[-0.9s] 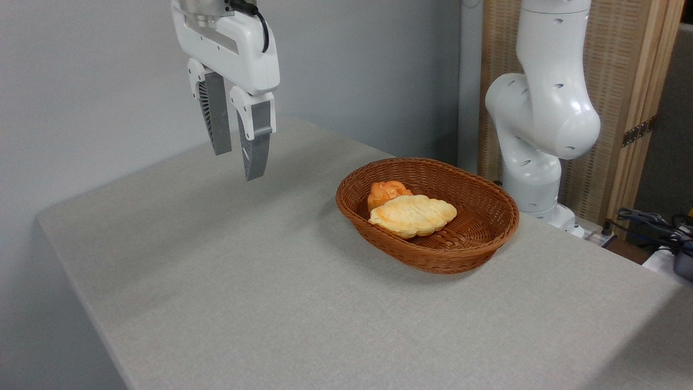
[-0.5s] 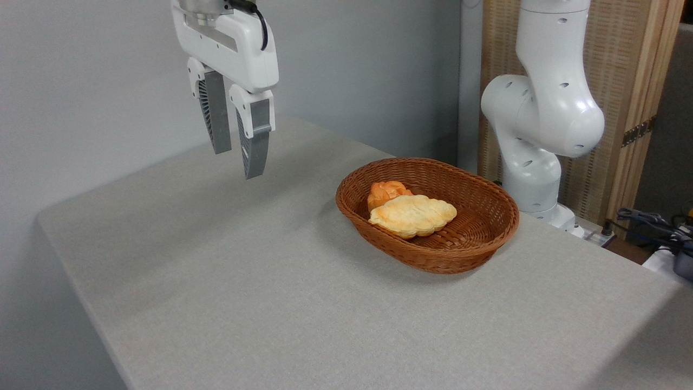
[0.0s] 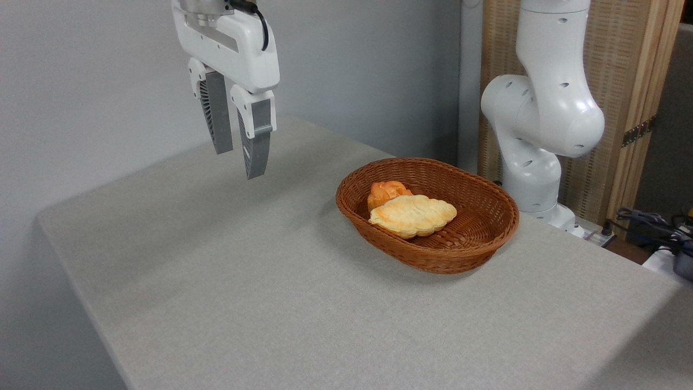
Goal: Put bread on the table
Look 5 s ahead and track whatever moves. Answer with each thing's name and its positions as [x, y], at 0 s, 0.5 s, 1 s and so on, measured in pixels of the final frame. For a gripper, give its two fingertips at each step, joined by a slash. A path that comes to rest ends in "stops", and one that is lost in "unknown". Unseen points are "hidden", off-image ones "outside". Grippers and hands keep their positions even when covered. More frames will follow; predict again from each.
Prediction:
long pale yellow bread: [413, 216] [413, 216] [413, 216] [413, 216] [413, 216] [413, 217] [413, 217] [410, 209] [375, 180] [304, 200] [281, 225]
robot gripper: [223, 153]/[254, 178] [228, 152]/[260, 177] [240, 149]/[272, 173] [332, 173]/[356, 194] [382, 195]/[402, 219] [397, 211]/[414, 238] [398, 216]/[412, 238] [394, 206]/[407, 223] [359, 174]/[370, 188] [291, 191]/[303, 207] [270, 218]/[280, 235]

